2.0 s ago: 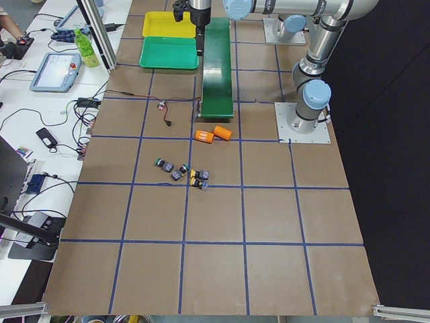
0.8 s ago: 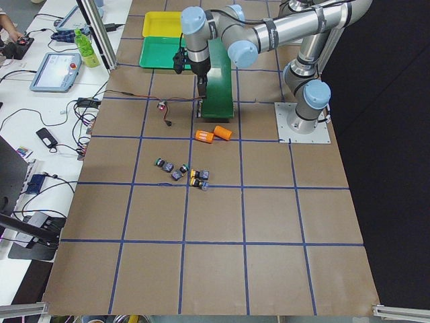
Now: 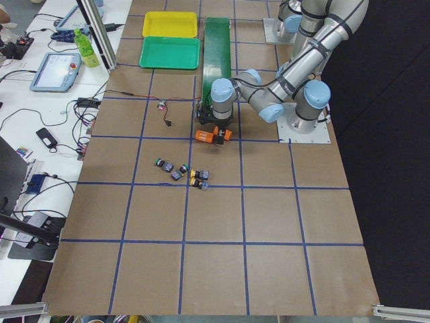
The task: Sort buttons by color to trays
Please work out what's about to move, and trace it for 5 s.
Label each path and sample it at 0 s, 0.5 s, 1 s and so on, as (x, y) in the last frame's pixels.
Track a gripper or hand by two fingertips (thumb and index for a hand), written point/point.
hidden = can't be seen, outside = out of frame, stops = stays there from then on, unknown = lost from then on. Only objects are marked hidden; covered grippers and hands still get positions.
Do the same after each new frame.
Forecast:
plain orange cylinder: (222, 133) (222, 133) (222, 131) (221, 128) (220, 121) (219, 110) (218, 100) hidden hidden hidden hidden
orange cylinder with white print: (204, 137) (204, 137) (204, 137) (204, 137) (204, 137) (204, 137) (204, 137) (204, 137) (204, 137) (204, 137) (205, 128)
human hand: (15, 26)/(13, 30) (15, 26)/(13, 30) (15, 26)/(13, 30) (15, 26)/(13, 30) (15, 25)/(13, 29) (15, 25)/(12, 29) (15, 25)/(12, 28) (18, 28)/(15, 32) (22, 33)/(19, 37) (25, 38)/(23, 42) (26, 38)/(23, 42)
robot's left gripper: (221, 143)/(224, 128) (223, 140)/(228, 125) (223, 141)/(229, 127) (222, 137)/(226, 130) (220, 120)/(225, 113) (215, 100)/(224, 96) (214, 99)/(224, 98) (209, 99)/(225, 95) (199, 123)/(214, 114) (202, 139)/(212, 125) (205, 145)/(212, 134)

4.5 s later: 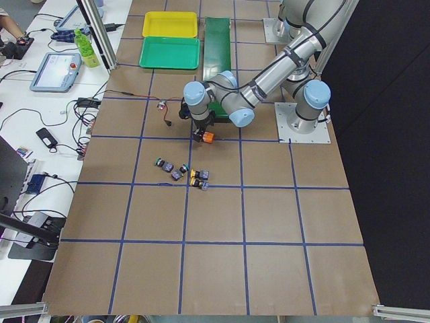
plain orange cylinder: hidden hidden hidden (217, 81) hidden hidden hidden hidden (217, 70) (217, 68) (217, 66)
orange cylinder with white print: (204, 137) (205, 128) (206, 119) (208, 110) (213, 104) (218, 99) (219, 95) (219, 92) (218, 89) (218, 86) (218, 83)
green push button: (164, 165) (164, 165) (164, 165) (164, 165) (164, 165) (164, 165) (164, 165) (164, 165) (164, 165) (165, 163) (172, 151)
robot's left gripper: (202, 140)/(212, 125) (205, 145)/(212, 134) (201, 140)/(206, 133) (207, 111)/(215, 106) (214, 101)/(223, 99) (212, 103)/(226, 99) (203, 116)/(218, 107) (174, 146)/(190, 134) (163, 168)/(176, 154) (164, 172)/(176, 160) (167, 161)/(173, 156)

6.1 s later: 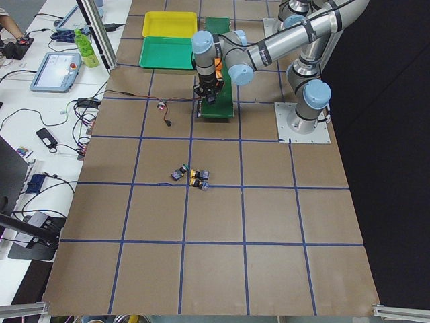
plain orange cylinder: (217, 62) (217, 60) (217, 58) (217, 56) (217, 54) (217, 52) (217, 50) (217, 49) (217, 47) (217, 45) (217, 43)
orange cylinder with white print: (218, 78) (218, 76) (218, 74) (218, 72) (218, 70) (218, 68) (218, 66) (218, 65) (218, 63) (218, 61) (218, 59)
green push button: (210, 96) (213, 95) (214, 93) (214, 90) (214, 88) (214, 86) (214, 83) (214, 82) (214, 79) (214, 77) (214, 75)
human hand: (26, 38)/(23, 42) (19, 31)/(16, 34) (15, 27)/(12, 30) (20, 32)/(17, 35) (24, 37)/(22, 40) stops
robot's left gripper: (208, 100)/(216, 97) (208, 97)/(222, 95) (196, 108)/(213, 102) (177, 147)/(193, 135) (175, 169)/(188, 155) (174, 176)/(187, 162) (175, 177)/(188, 163) (173, 177)/(186, 163) stops

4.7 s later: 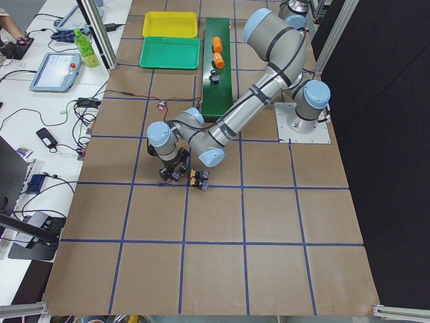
plain orange cylinder: (217, 44) (217, 42) (217, 41) (217, 39) (217, 38) (217, 36) (217, 34) (217, 33) (217, 31) stops
green push button: (214, 77) (214, 75) (214, 73) (214, 71) (214, 69) (214, 68) hidden hidden hidden hidden hidden
green push button: (179, 172) (179, 172) (179, 172) (179, 172) (180, 168) (184, 158) (195, 136) (206, 114) (216, 95) (216, 93) (216, 91)
robot's left gripper: (173, 178)/(185, 164) (172, 178)/(185, 163) (174, 177)/(186, 162) (174, 177)/(186, 163) (176, 177)/(187, 165) (185, 155)/(192, 141) (207, 115)/(208, 102) (216, 100)/(216, 89) (217, 101)/(217, 88) (210, 101)/(209, 87) (199, 128)/(201, 112)
robot's right gripper: outside outside outside outside outside outside outside outside outside outside (214, 1)/outside

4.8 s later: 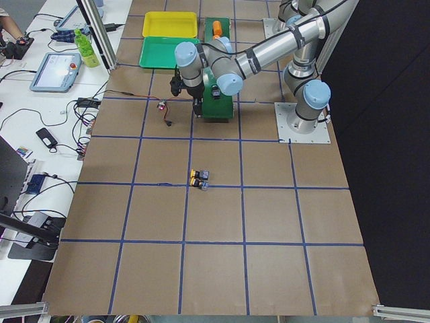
plain orange cylinder: (217, 28) (217, 27) (217, 25) (217, 23) (217, 22) (217, 21) hidden hidden hidden (217, 13) (215, 13)
orange cylinder with white print: hidden hidden hidden (217, 38) (217, 36) (218, 35) (218, 33) (218, 32) (217, 29) (217, 27) (217, 25)
green push button: (216, 92) (216, 89) (216, 87) (216, 85) (216, 83) (216, 81) (216, 79) (216, 77) (216, 75) (216, 73) hidden
yellow push button: (199, 184) (199, 184) (199, 184) (199, 184) (199, 184) (199, 183) (197, 179) (196, 176) (202, 139) (209, 101) (211, 88)
robot's left gripper: (202, 111)/(202, 96) (198, 160)/(201, 142) (194, 186)/(199, 168) (196, 193)/(201, 175) (196, 195)/(201, 177) (197, 194)/(201, 179) (199, 192)/(201, 185) (197, 177)/(199, 171) (191, 123)/(193, 117) (206, 95)/(208, 90) (212, 91)/(213, 86)
robot's right gripper: outside (213, 5)/(228, 1) (214, 11)/(228, 7) (209, 23)/(224, 20) (202, 35)/(217, 33) (204, 42)/(219, 39) (208, 46)/(222, 42) (209, 47)/(223, 43) (214, 47)/(220, 45) (203, 40)/(210, 39) (184, 43)/(190, 42)

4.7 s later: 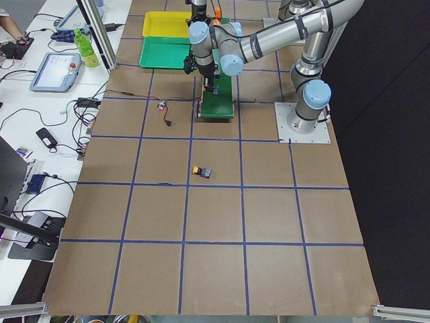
orange cylinder with white print: (217, 26) (217, 25) (217, 23) (217, 21) (217, 20) (217, 18) (217, 17) hidden hidden hidden hidden
green push button: (216, 72) hidden hidden hidden (216, 63) (216, 61) (216, 59) hidden hidden hidden hidden
yellow push button: (211, 89) (211, 88) (211, 87) (211, 85) (212, 83) (212, 81) (212, 79) hidden hidden hidden (212, 68)
yellow push button: (202, 172) (202, 172) (202, 172) (202, 172) (202, 172) (202, 172) (203, 162) (206, 133) (209, 104) (211, 90) (212, 89)
robot's left gripper: (210, 92)/(211, 87) (212, 93)/(212, 85) (203, 101)/(203, 88) (191, 139)/(194, 123) (195, 178)/(200, 160) (201, 180)/(207, 164) (204, 174)/(207, 166) (203, 141)/(206, 134) (208, 104)/(210, 97) (215, 96)/(216, 90) (211, 94)/(213, 82)
robot's right gripper: (197, 38)/(204, 37) (180, 47)/(187, 46) (177, 49)/(184, 48) (176, 39)/(190, 36) (195, 21)/(208, 16) (209, 20)/(223, 14) (210, 24)/(223, 18) (206, 25)/(220, 20) (203, 30)/(217, 26) (207, 37)/(221, 32) (207, 42)/(221, 38)

